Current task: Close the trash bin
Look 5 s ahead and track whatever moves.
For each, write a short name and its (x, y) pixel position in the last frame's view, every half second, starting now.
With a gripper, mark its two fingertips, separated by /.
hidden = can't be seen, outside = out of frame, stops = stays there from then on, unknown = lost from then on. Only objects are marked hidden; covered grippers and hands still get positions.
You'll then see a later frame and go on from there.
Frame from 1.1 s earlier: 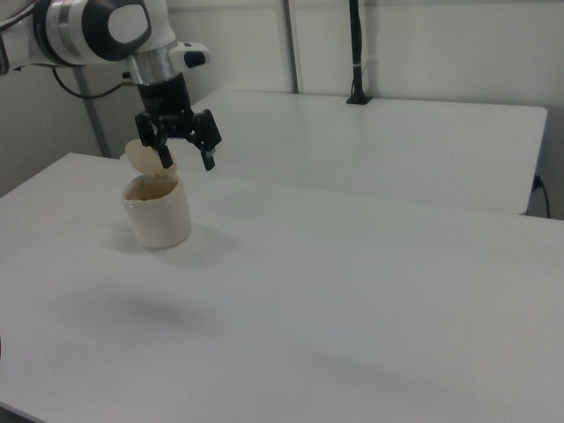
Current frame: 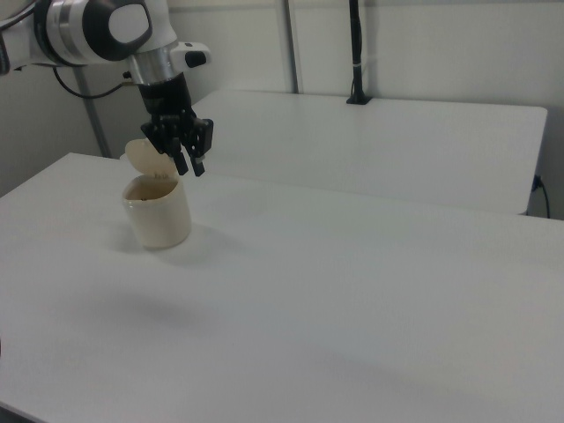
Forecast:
cream trash bin lid: (152, 159) (152, 159) (152, 159) (152, 159) (152, 159) (152, 159) (151, 164) (151, 175) (151, 186) stops
gripper: (202, 173)/(186, 173) (195, 172)/(195, 172) (201, 149)/(200, 149) (168, 129)/(168, 129) (154, 125)/(154, 125) (157, 131)/(157, 131) (157, 152)/(157, 152) (156, 178)/(156, 178) (158, 191)/(157, 191) (164, 175)/(163, 175) (190, 179)/(190, 179)

